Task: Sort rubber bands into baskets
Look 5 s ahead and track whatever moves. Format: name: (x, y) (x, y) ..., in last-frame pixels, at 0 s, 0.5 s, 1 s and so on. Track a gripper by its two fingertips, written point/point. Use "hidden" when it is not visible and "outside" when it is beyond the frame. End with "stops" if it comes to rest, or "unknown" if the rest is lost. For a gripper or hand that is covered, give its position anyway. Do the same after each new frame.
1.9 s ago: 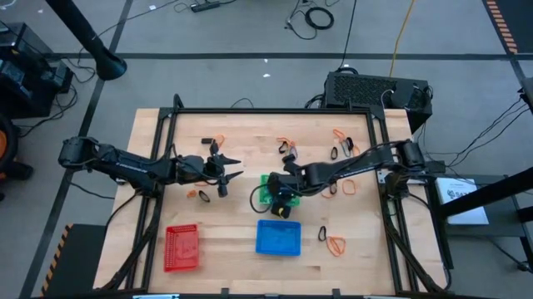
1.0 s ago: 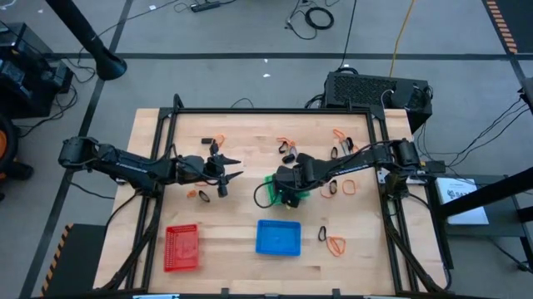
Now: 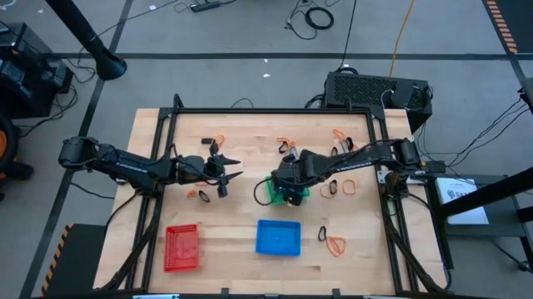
robot's right gripper: (296, 180)/(298, 175) (320, 181)/(322, 179) (316, 192)/(316, 192) (309, 198)/(309, 198) (309, 200)/(309, 200) (308, 195)/(308, 195) (331, 151)/(331, 151) (339, 144)/(339, 144) (337, 147)/(343, 143) (337, 151)/(344, 147) (344, 144)/(345, 144)

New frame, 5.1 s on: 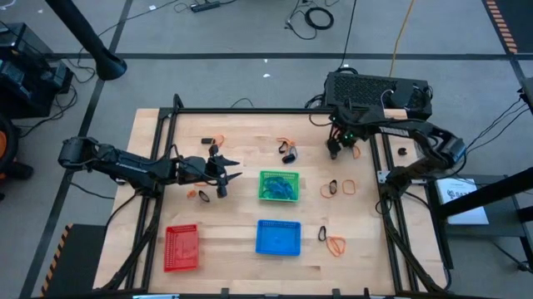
robot's left gripper: (240, 164)/(242, 173) (240, 164)/(242, 173) (240, 163)/(241, 173) (237, 139)/(241, 148) stops
robot's right gripper: (343, 141)/(343, 141) (331, 144)/(331, 144) (295, 169)/(295, 169) (282, 186)/(282, 186) (278, 184)/(278, 184) (278, 184)/(277, 184) (278, 180)/(278, 177) (289, 155)/(290, 152) (296, 143)/(298, 141) (295, 153)/(296, 150) (293, 144)/(293, 144)

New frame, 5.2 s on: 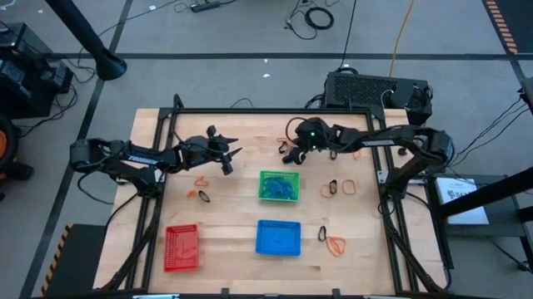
blue rubber band: (293, 153) (293, 153) (291, 152) (289, 150) (285, 160) (279, 182) (281, 184) stops
robot's left gripper: (238, 140)/(242, 148) (239, 140)/(242, 148) (239, 140)/(242, 148) (238, 140)/(242, 148) (238, 140)/(242, 149) (239, 140)/(242, 148) (239, 139)/(243, 148) (233, 141)/(237, 148) (214, 127)/(220, 133) (214, 133)/(220, 138) (220, 139)/(220, 140)
robot's right gripper: (293, 141)/(293, 141) (293, 152)/(297, 148) (296, 149)/(297, 148) (287, 136)/(287, 136) (280, 158)/(280, 158) (279, 181)/(279, 180) (282, 184)/(282, 180) (282, 186)/(282, 181) (283, 186)/(282, 182) (290, 184)/(289, 180) (291, 183)/(291, 179)

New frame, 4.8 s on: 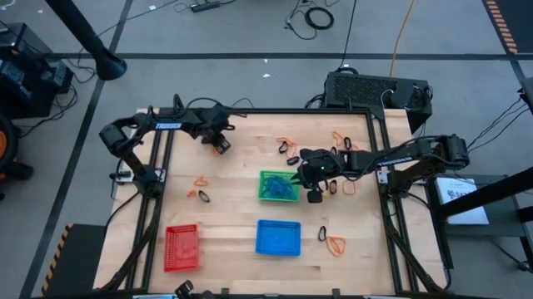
orange rubber band: hidden (222, 145) hidden hidden hidden hidden hidden (184, 250) stops
twisted orange rubber band: (216, 146) (220, 149) (221, 159) stops
robot's left gripper: (217, 136)/(220, 140) (221, 141)/(221, 141) (195, 188)/(195, 188) (188, 225)/(188, 225) (181, 247)/(182, 248) (180, 247)/(181, 248) (178, 243)/(182, 247) (180, 240)/(186, 248) (193, 207)/(197, 215) (189, 186)/(192, 195) (191, 185)/(194, 194)

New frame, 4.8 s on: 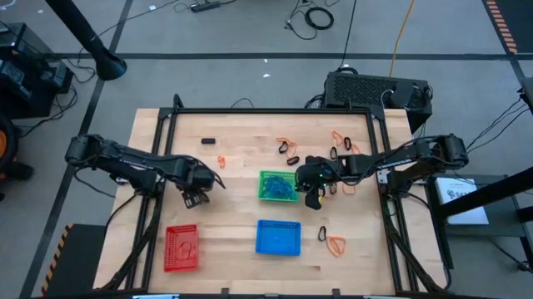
robot's left gripper: (188, 183)/(192, 192) (191, 186)/(194, 194) (195, 190)/(195, 190) (183, 224)/(183, 224) (183, 242)/(184, 243) (180, 238)/(182, 243) (210, 224)/(211, 231) (240, 197)/(241, 205) stops
robot's right gripper: (295, 190)/(295, 187) (296, 192)/(296, 188) (296, 192)/(296, 188) (300, 193)/(300, 190) (301, 199)/(301, 196) (301, 199)/(301, 196) (307, 193)/(307, 189) (339, 195)/(341, 192) (344, 234)/(345, 231) (342, 236)/(342, 233) (342, 244)/(342, 241)

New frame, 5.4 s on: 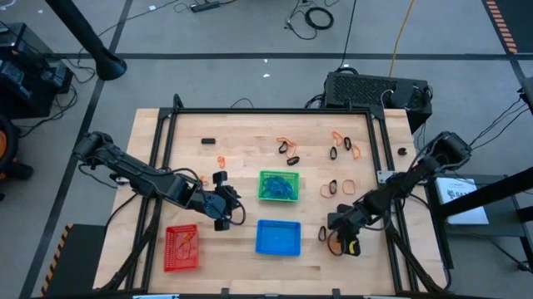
orange rubber band: (337, 245) (337, 245) (337, 245) (338, 244) (338, 244) (329, 238) (313, 230) (297, 222) (291, 218) (290, 212) (289, 210)
robot's left gripper: (241, 197)/(242, 205) (241, 197)/(242, 205) (241, 197)/(242, 205) (241, 197)/(242, 205) (241, 198)/(241, 205) (241, 198)/(241, 205) (261, 214)/(260, 222) (283, 216)/(283, 224) (286, 214)/(286, 222) (289, 210)/(289, 218) (289, 209)/(289, 215)
robot's right gripper: (338, 242)/(338, 240) (327, 240)/(327, 239) (337, 238)/(337, 238) (333, 236)/(333, 234) (338, 236)/(338, 229) (336, 244)/(336, 244) (313, 240)/(313, 240) (295, 220)/(295, 220) (293, 211)/(293, 211) (292, 207)/(292, 207) (292, 204)/(292, 204)

